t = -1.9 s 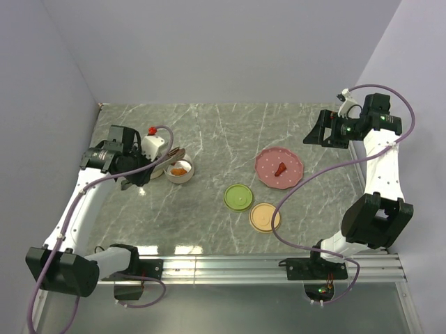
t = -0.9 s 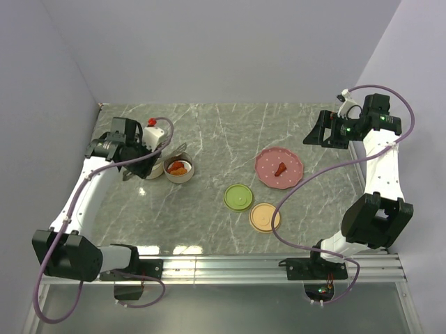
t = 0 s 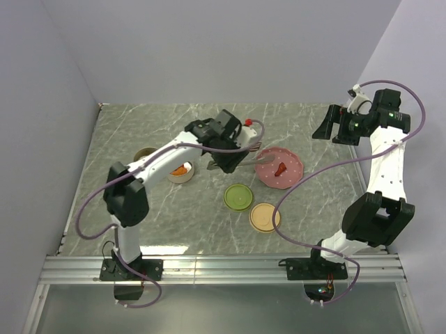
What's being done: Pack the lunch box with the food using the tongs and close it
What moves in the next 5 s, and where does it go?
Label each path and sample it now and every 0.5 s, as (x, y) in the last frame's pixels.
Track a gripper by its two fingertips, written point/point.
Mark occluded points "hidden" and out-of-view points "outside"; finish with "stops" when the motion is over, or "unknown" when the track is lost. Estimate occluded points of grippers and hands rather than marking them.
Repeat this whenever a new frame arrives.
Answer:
metal tongs: (241, 159) (256, 167) (261, 169) (259, 161) (223, 141) (169, 154) (146, 167) (143, 173) (154, 173) (163, 173) (181, 156)
red-brown toy drumstick: (280, 169) (280, 169) (280, 169) (285, 160) (252, 136) (197, 139) (171, 152) hidden hidden (185, 164) (185, 165)
robot's left gripper: (226, 162)/(233, 172) (244, 174)/(250, 183) (248, 174)/(251, 179) (247, 170)/(251, 175) (211, 146)/(215, 150) (150, 164)/(155, 168) (132, 177)/(138, 181) (139, 180)/(145, 183) (154, 182)/(159, 184) (151, 183)/(162, 187) (149, 167)/(159, 171)

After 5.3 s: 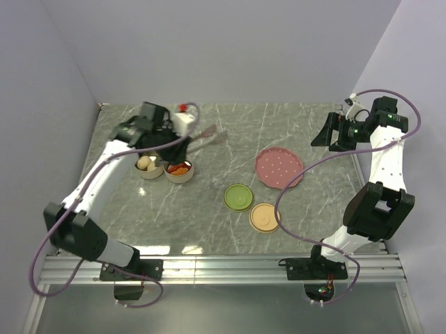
metal tongs: (194, 143) (241, 148) (250, 162) stops
robot's left gripper: (178, 154)/(186, 161) (230, 149)/(232, 158) (238, 157)/(239, 169) (238, 159)/(238, 176) (241, 140)/(243, 162) (192, 119)/(208, 138) (153, 133)/(172, 143) (151, 138)/(169, 145) (150, 141)/(167, 147) (151, 142)/(168, 148) (154, 142)/(171, 150)
robot's right gripper: (312, 144)/(329, 149) (314, 146)/(332, 151) (317, 148)/(335, 152) (318, 149)/(337, 153) (318, 152)/(337, 154) (288, 169)/(304, 161) (255, 181)/(263, 172) (247, 187)/(253, 181) (245, 191)/(250, 186) (247, 191)/(249, 189) (240, 186)/(240, 186)

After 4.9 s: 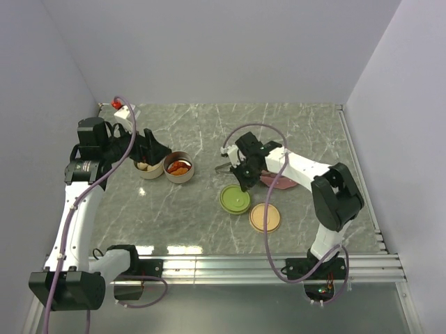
green round lid: (235, 199) (214, 158) (209, 141) (204, 141) (203, 142) (202, 143) (197, 146) (187, 147) (180, 149) (179, 154) (178, 160)
robot's left gripper: (153, 142)/(170, 150) (169, 142)/(177, 150) (183, 147)/(182, 147) (191, 145)/(189, 145) (192, 144)/(190, 144) (192, 145)/(192, 145) (193, 146)/(193, 146) (182, 147)/(182, 147) (186, 158)/(186, 158) (184, 159)/(184, 159) (181, 170)/(181, 170)
robot's right gripper: (243, 189)/(243, 189) (224, 147)/(224, 147) (217, 134)/(217, 134) (212, 135)/(212, 135) (208, 138)/(208, 138) (209, 139)/(210, 138) (215, 137)/(227, 132) (234, 137)/(246, 133) (241, 136)/(257, 131) (254, 127)/(271, 124) (255, 127)/(271, 124)

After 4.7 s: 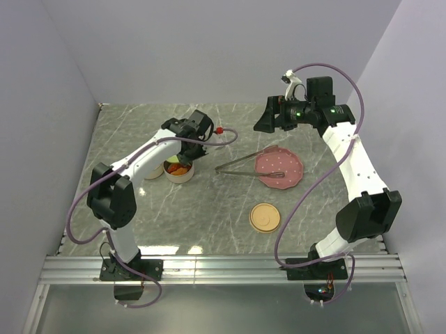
green round lid: (179, 155) (178, 162) (178, 165) stops
robot's left gripper: (183, 161)/(183, 161) (181, 170)/(181, 170) (183, 174)/(183, 174) (183, 176)/(183, 176) (186, 159)/(190, 167) (172, 152)/(179, 159) (179, 163)/(187, 169) (181, 164)/(189, 171) (178, 164)/(186, 171) (172, 159)/(179, 166) (171, 164)/(177, 170)

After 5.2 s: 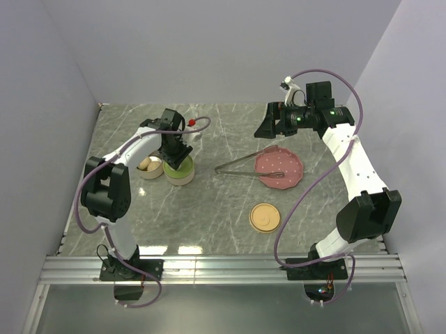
green round lid: (178, 166) (178, 166) (178, 166) (179, 166) (183, 166) (199, 166) stops
tan round lid: (265, 218) (265, 218) (265, 218) (265, 218) (265, 218) (265, 218) (265, 218) (265, 218) (265, 218) (261, 214) (238, 187)
round steel-lined lunch container: (180, 170) (180, 170) (180, 170) (180, 170) (184, 170) (199, 170) stops
robot's left gripper: (172, 164)/(178, 170) (174, 162)/(180, 169) (167, 154)/(171, 167) (163, 153)/(163, 168) (169, 160)/(168, 175) (185, 162)/(184, 177) (170, 143)/(175, 158) (176, 148)/(185, 162) (175, 151)/(184, 165) (173, 150)/(183, 163) (176, 146)/(183, 154)
robot's right gripper: (255, 134)/(271, 132) (255, 135)/(270, 132) (255, 135)/(270, 132) (255, 135)/(271, 133) (255, 136)/(271, 133) (257, 139)/(272, 135) (277, 177)/(289, 168) (272, 207)/(278, 201) (266, 207)/(271, 201) (266, 205)/(267, 203) (253, 189)/(253, 189)

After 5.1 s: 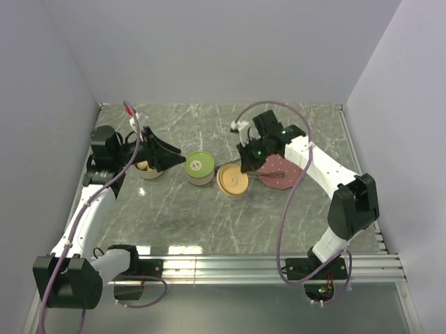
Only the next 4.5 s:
tan round lid: (232, 180) (215, 152) (213, 153) (212, 155) (212, 156) (212, 157) (210, 159) (197, 160) (168, 156) (145, 157)
robot's left gripper: (180, 151)/(185, 158) (189, 152)/(187, 153) (196, 154)/(194, 154) (201, 157)/(199, 156) (203, 157)/(202, 156) (203, 157)/(203, 157) (202, 160)/(202, 160) (195, 163)/(195, 163) (171, 162)/(171, 162) (151, 161)/(151, 161)
robot's right gripper: (243, 171)/(243, 171) (225, 145)/(225, 145) (222, 147)/(222, 147) (220, 150)/(220, 150) (218, 152)/(218, 152) (217, 152)/(217, 152) (217, 157)/(223, 151) (222, 156)/(231, 149) (227, 152)/(236, 146) (226, 155)/(238, 147)

